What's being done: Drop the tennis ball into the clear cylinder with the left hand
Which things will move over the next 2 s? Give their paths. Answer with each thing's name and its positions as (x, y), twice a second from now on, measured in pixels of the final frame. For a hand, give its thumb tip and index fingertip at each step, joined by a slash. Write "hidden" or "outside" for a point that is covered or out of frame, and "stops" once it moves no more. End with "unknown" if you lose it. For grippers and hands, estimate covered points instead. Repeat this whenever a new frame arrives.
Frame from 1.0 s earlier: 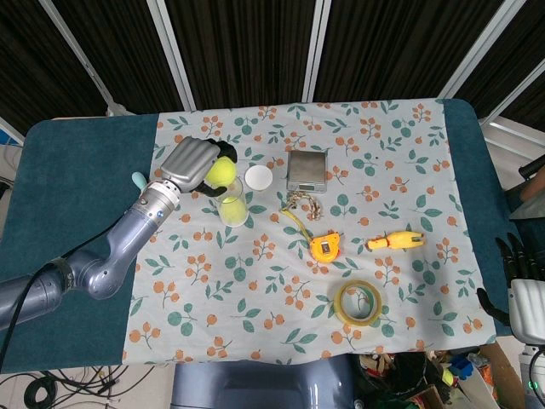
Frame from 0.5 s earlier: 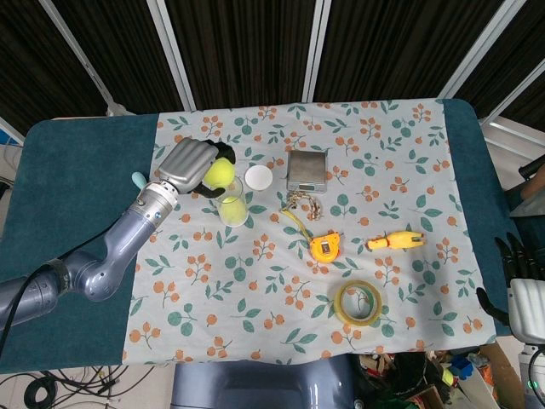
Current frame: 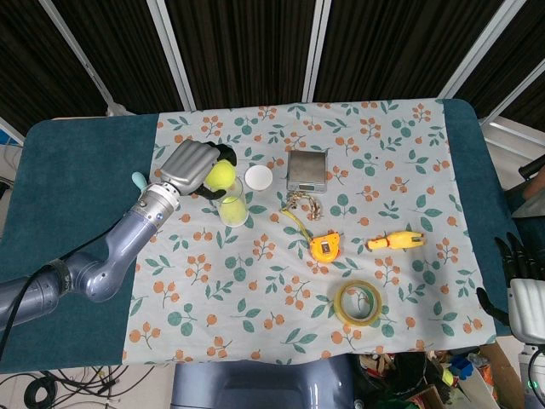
yellow tennis ball: (220, 175) (223, 187) (227, 194) stops
left robot hand: (225, 192)/(235, 165) (224, 198)/(242, 153) (226, 198)/(246, 140) (182, 220)/(198, 158) (97, 279)/(99, 216)

